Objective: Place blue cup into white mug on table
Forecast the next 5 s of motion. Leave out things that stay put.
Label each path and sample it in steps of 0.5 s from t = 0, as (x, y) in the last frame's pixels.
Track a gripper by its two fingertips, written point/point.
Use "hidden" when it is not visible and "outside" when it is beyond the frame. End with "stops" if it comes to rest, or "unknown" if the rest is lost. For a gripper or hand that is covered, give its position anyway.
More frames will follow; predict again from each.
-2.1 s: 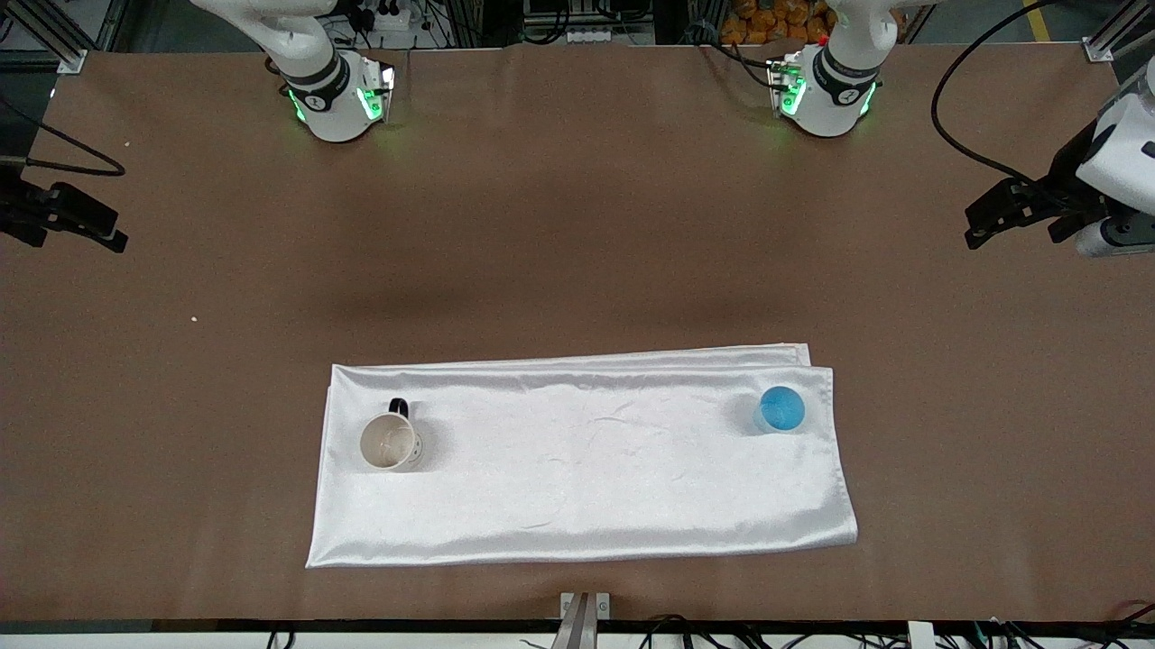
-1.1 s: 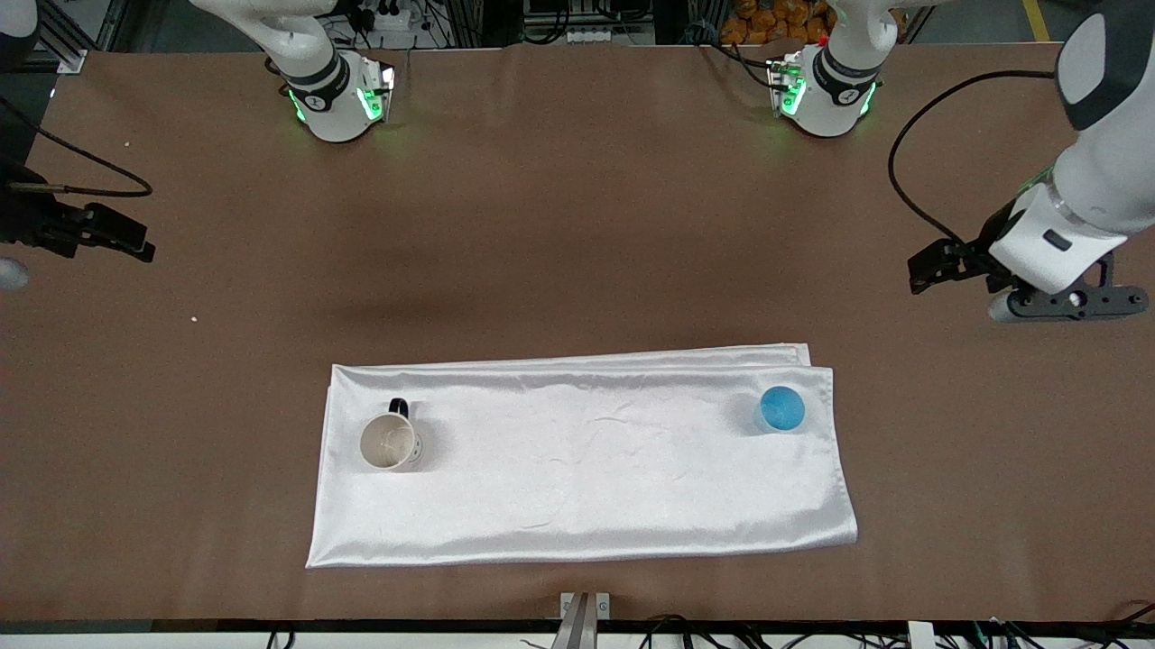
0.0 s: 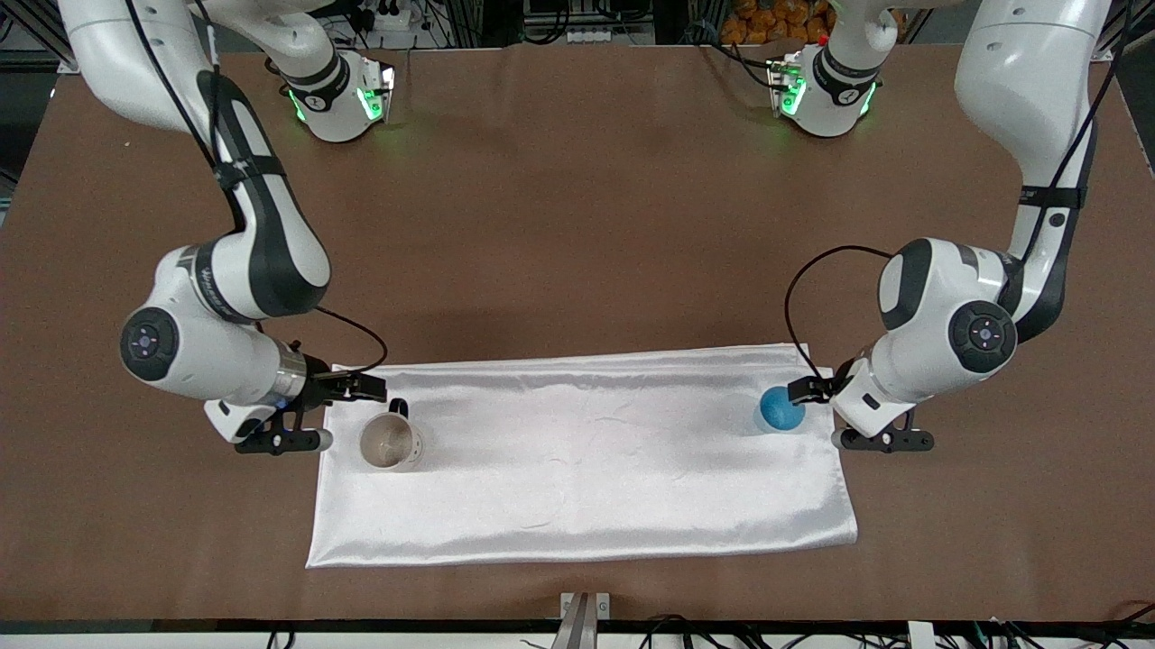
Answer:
white mug with black handle: (390, 440) (390, 440) (390, 440) (390, 442) (393, 449) (407, 444) (450, 401) (496, 341) (536, 303) (534, 287) (537, 281)
blue cup: (780, 409) (780, 409) (780, 409) (779, 410) (778, 413) (791, 421) (817, 410) (825, 386) (811, 366) (785, 357) (763, 350)
robot's left gripper: (795, 401)/(848, 402) (786, 413)/(837, 415) (776, 413)/(820, 414) (783, 414)/(807, 415) (792, 415)/(794, 415) (807, 428)/(809, 428) (837, 418)/(839, 418) (855, 388)/(858, 388) (839, 372)/(842, 372) (809, 361)/(812, 361) (788, 353)/(790, 353)
robot's right gripper: (333, 399)/(383, 396) (364, 410)/(412, 406) (368, 413)/(416, 412) (386, 415)/(425, 417) (403, 423)/(407, 423) (414, 420)/(417, 420) (453, 376)/(456, 375) (500, 310)/(503, 310) (539, 279)/(542, 279) (538, 263)/(541, 263) (539, 256)/(543, 256)

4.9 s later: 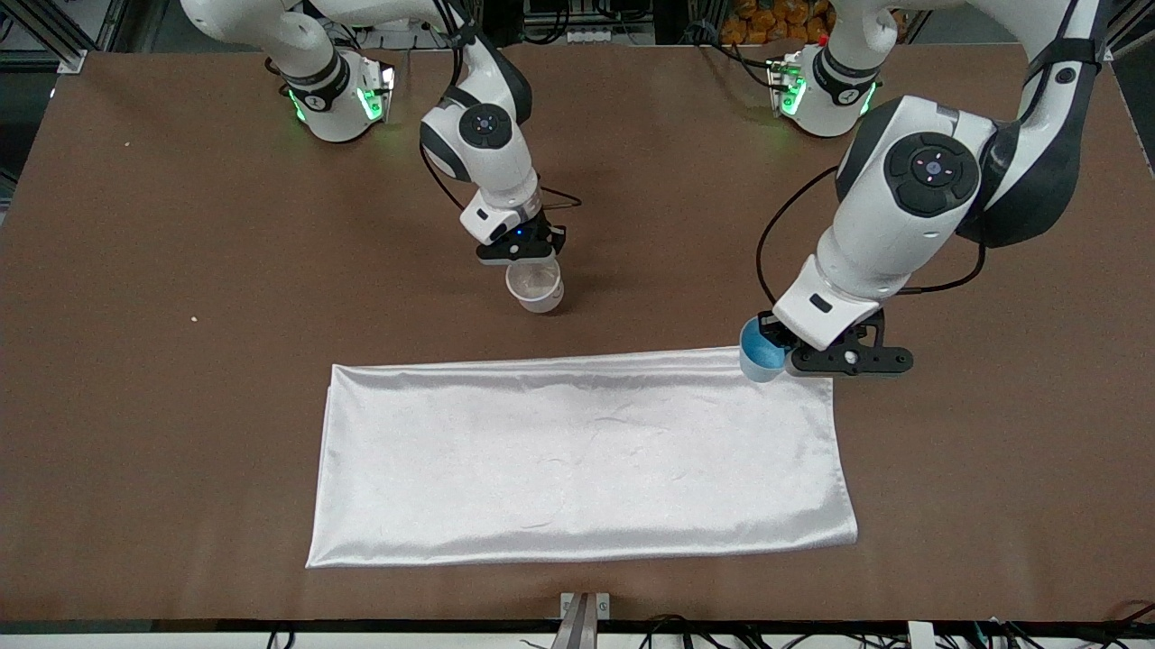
blue cup: (763, 350) (763, 350) (763, 350) (736, 332) (662, 303) (597, 267) (553, 257) (536, 262) (536, 268) (545, 278) (547, 278)
robot's left gripper: (787, 353)/(790, 353) (788, 353)/(791, 353) (788, 353)/(791, 353) (760, 336)/(762, 336) (686, 301)/(688, 301) (621, 263)/(623, 263) (572, 252)/(574, 252) (552, 254)/(555, 253) (548, 257)/(557, 254) (532, 266)/(573, 254) (535, 286)/(588, 273)
robot's right gripper: (537, 259)/(540, 259) (548, 251)/(551, 251) (540, 254)/(560, 255) (528, 244)/(572, 248) (478, 262)/(528, 268) (353, 350)/(404, 356) (299, 394)/(348, 398) (288, 395)/(338, 391) (282, 365)/(330, 356) (276, 341)/(324, 331) (264, 320)/(313, 308)

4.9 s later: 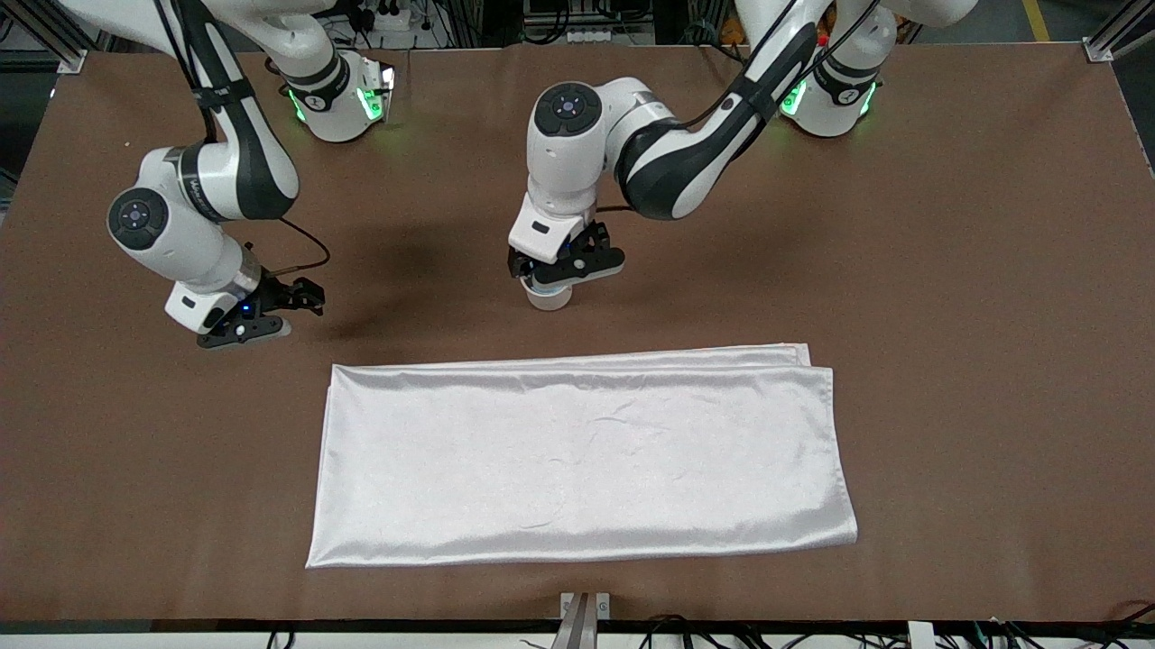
robot's left gripper: (530, 281)/(582, 268) (584, 313)/(643, 302) (704, 339)/(770, 329) (835, 355)/(904, 343) (912, 357)/(985, 350) (938, 337)/(1010, 327) (960, 326)/(1035, 317) (988, 320)/(1065, 312) (981, 271)/(1060, 265) (973, 252)/(1052, 246) (968, 250)/(1044, 245)
robot's right gripper: (268, 322)/(317, 311) (255, 311)/(304, 299) (193, 295)/(250, 281) (117, 275)/(187, 258) (74, 262)/(150, 246) (73, 261)/(149, 247) (76, 253)/(151, 250) (74, 248)/(149, 246) (73, 246)/(148, 244) (73, 244)/(148, 243) (64, 234)/(141, 233)

